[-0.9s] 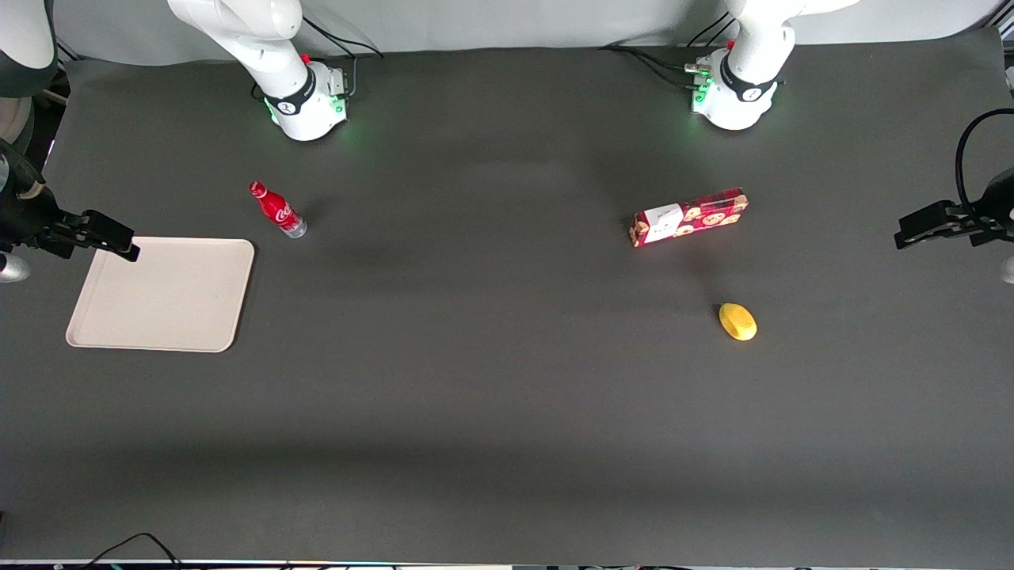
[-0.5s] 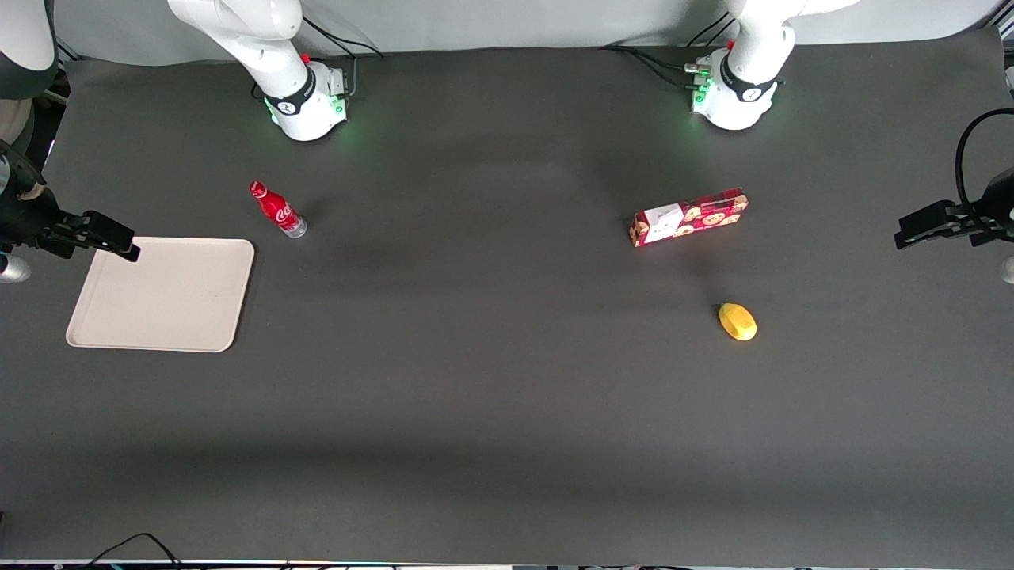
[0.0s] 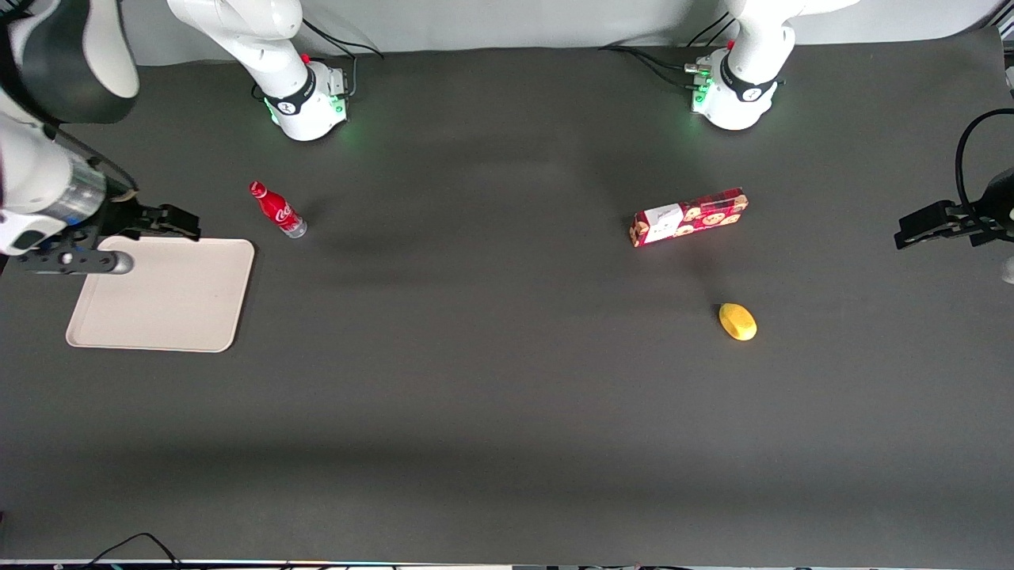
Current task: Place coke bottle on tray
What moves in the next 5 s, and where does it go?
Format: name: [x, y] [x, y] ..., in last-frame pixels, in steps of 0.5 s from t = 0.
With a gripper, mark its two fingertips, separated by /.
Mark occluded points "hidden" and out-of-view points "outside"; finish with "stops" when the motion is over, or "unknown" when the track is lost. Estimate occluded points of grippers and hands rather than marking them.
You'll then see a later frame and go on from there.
red coke bottle: [279, 211] [279, 211] [279, 211] [279, 211] [279, 211] [279, 211] [279, 211] [279, 211] [268, 225] [221, 237] [130, 256]
gripper: [141, 236]/[195, 237] [202, 210]/[250, 211] [230, 204]/[275, 206] [239, 198]/[282, 199] [242, 196]/[283, 197] [251, 198]/[278, 198] [254, 197]/[277, 198] [259, 198]/[275, 198] [249, 208]/[265, 209] [205, 213]/[223, 215] [91, 235]/[113, 238]

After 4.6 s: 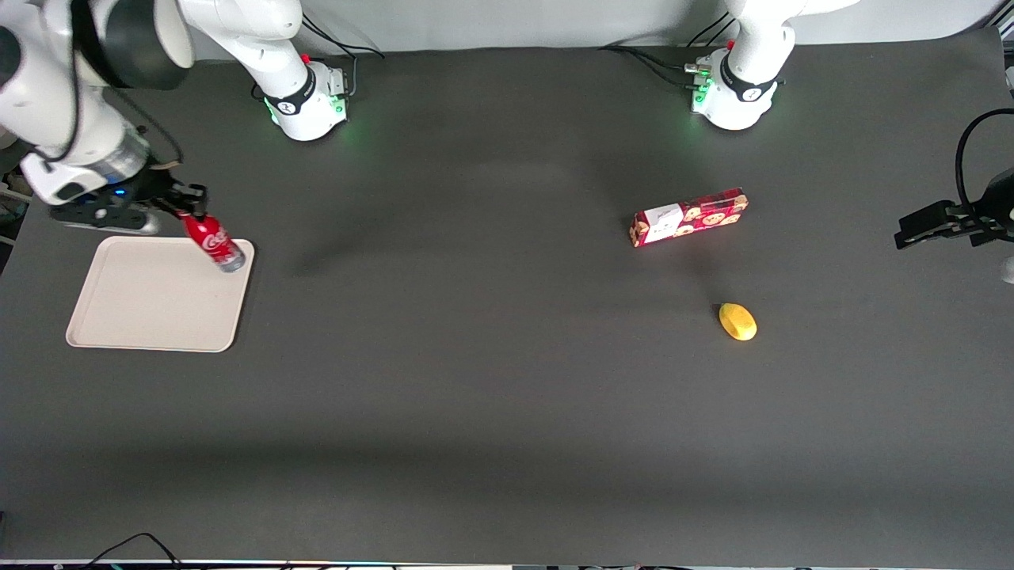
red coke bottle: [211, 239] [110, 260] [25, 279] [48, 285] [70, 291] [82, 295] stops
gripper: [184, 216]/[203, 218] [61, 242]/[83, 244] outside outside/[12, 290] [36, 291]/[53, 290] [46, 288]/[62, 286] [18, 290]/[61, 285] outside/[28, 303] [34, 281]/[95, 277] [74, 213]/[132, 214] [78, 206]/[135, 207]

